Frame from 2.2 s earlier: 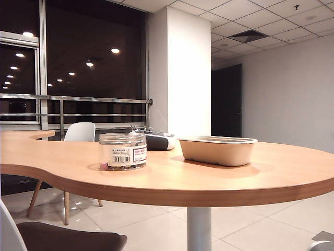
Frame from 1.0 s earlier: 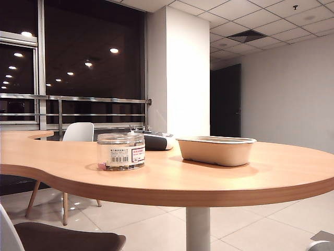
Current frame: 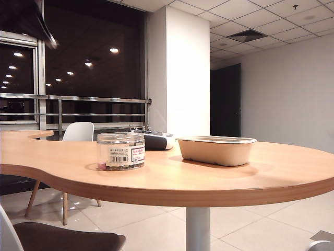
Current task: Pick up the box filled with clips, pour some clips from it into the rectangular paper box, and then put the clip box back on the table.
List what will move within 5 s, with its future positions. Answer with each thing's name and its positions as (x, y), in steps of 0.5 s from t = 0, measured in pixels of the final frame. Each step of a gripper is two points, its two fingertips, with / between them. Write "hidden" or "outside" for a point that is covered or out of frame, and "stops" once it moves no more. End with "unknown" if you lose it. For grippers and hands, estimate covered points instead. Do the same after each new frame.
clear plastic clip jar: (121, 152) (118, 152) (116, 152) (113, 152) (113, 152) (111, 153) (113, 143) (125, 102) (134, 85) (138, 83) (140, 83)
rectangular paper box: (216, 151) (213, 151) (212, 151) (210, 151) (210, 151) (210, 151) (210, 151) (210, 151) (210, 151) (210, 151) (205, 147)
robot's left gripper: (52, 44)/(53, 44) (66, 90)/(91, 78) (83, 133)/(114, 121) (85, 148)/(111, 141) (82, 154)/(108, 148) (90, 155)/(99, 153) (94, 154)/(96, 153) (106, 109)/(107, 109) (117, 87)/(118, 87) (123, 87)/(124, 87) (124, 87)/(125, 87)
robot's right gripper: outside (289, 1)/(289, 1) (289, 1)/(289, 1) (290, 8)/(290, 8) (290, 8)/(290, 8) (290, 8)/(290, 8) (290, 8)/(290, 8) (255, 81)/(267, 86) (240, 125)/(252, 130) (230, 132)/(241, 138) (232, 146)/(237, 148)

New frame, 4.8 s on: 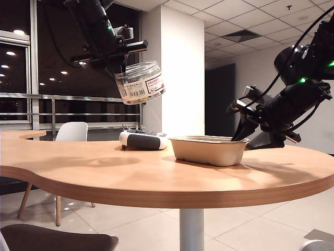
rectangular paper box: (210, 151) (199, 143) (198, 142) (198, 138) (191, 144) (187, 155) stops
yellow binder clip: hidden (184, 147) (213, 180) stops
robot's right gripper: (230, 143)/(242, 149) (228, 145)/(229, 145) (227, 147)/(228, 148) (228, 142)/(230, 143) (218, 142)/(226, 147) (211, 130)/(233, 144) (218, 97)/(237, 110) (238, 91)/(259, 104) (226, 126)/(247, 139) (207, 168)/(233, 169) (205, 173)/(230, 170)

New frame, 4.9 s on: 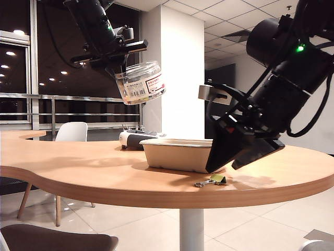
clear plastic clip jar: (140, 83) (140, 83) (141, 82) (141, 82) (141, 82) (141, 82) (141, 82) (142, 82) (142, 82) (145, 79) (167, 77)
yellow binder clip: (213, 180) (213, 180) (212, 181) (212, 181) (213, 181) (213, 168) (207, 131) hidden hidden hidden hidden
robot's left gripper: (124, 88)/(126, 87) (125, 88)/(126, 87) (126, 87)/(127, 87) (126, 87)/(127, 87) (126, 87)/(127, 87) (126, 87)/(127, 87) (126, 87)/(127, 87) (126, 87)/(128, 87) (127, 87)/(128, 87) (129, 83)/(131, 82) (151, 71)/(152, 72)
robot's right gripper: (205, 172)/(231, 169) (198, 186)/(215, 180) (207, 185)/(215, 180) (209, 181)/(213, 179) (207, 180)/(215, 176) (206, 163)/(221, 156) (199, 127)/(215, 122) (192, 130)/(195, 129) (191, 120)/(200, 116) (210, 74)/(210, 74) (220, 47)/(220, 47)

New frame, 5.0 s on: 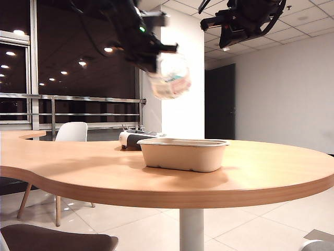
clear plastic clip jar: (169, 77) (174, 93) (178, 94) (182, 96) (185, 95) (186, 97) (184, 98) (185, 97) (185, 95) (185, 88) (187, 84)
robot's left gripper: (154, 73)/(155, 73) (165, 96)/(166, 96) (165, 80)/(167, 81) (170, 83)/(171, 84) (175, 72)/(176, 73) (177, 76)/(178, 77) (176, 74)/(177, 75) (177, 76)/(178, 77) (178, 75)/(179, 76) (183, 64)/(184, 65) (187, 58)/(188, 59)
robot's right gripper: (220, 46)/(220, 46) (224, 41)/(224, 41) (241, 46)/(241, 46) (235, 48)/(235, 48) (231, 62)/(231, 62) (204, 86)/(213, 88) (200, 111)/(204, 112) (190, 112)/(200, 117) (197, 109)/(203, 110) (197, 105)/(203, 106) (196, 101)/(204, 103)

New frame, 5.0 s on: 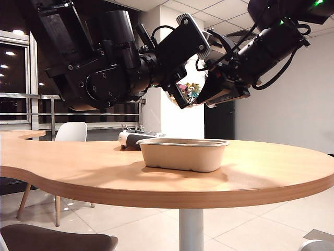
clear plastic clip jar: (187, 84) (187, 88) (188, 94) (185, 89) (184, 85) (183, 79) (185, 78) (186, 78) (185, 78) (182, 78) (184, 75)
robot's left gripper: (187, 58)/(188, 59) (185, 63)/(186, 64) (190, 70)/(190, 71) (188, 63)/(189, 64) (189, 59)/(189, 61) (186, 50)/(187, 52) (185, 49)/(186, 51) (184, 49)/(185, 50) (178, 56)/(178, 57) (175, 56)/(176, 58) (182, 49)/(182, 50)
robot's right gripper: (196, 101)/(204, 103) (196, 110)/(208, 112) (211, 114)/(215, 114) (205, 100)/(209, 100) (199, 102)/(203, 102) (199, 94)/(202, 94) (196, 94)/(199, 95) (194, 94)/(196, 95) (197, 97)/(199, 98) (204, 103)/(205, 103) (193, 93)/(193, 93)

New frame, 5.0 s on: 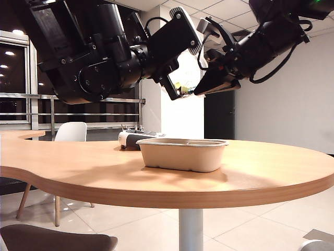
clear plastic clip jar: (184, 74) (187, 73) (187, 73) (186, 72) (187, 73) (186, 72) (185, 71) (185, 67) (184, 63) (182, 65) (181, 68)
robot's left gripper: (182, 48)/(182, 50) (186, 46)/(187, 47) (185, 46)/(186, 48) (182, 46)/(182, 47) (183, 47)/(184, 49) (181, 47)/(182, 48) (184, 46)/(185, 47) (184, 37)/(185, 38) (184, 34)/(185, 36) (180, 34)/(181, 35) (168, 45)/(169, 45)
robot's right gripper: (193, 92)/(193, 92) (202, 98)/(203, 99) (208, 95)/(208, 95) (197, 90)/(197, 90) (189, 89)/(189, 89) (194, 91)/(194, 91) (193, 92)/(193, 92) (206, 101)/(206, 101) (205, 99)/(205, 99) (200, 78)/(200, 78) (202, 90)/(202, 90)

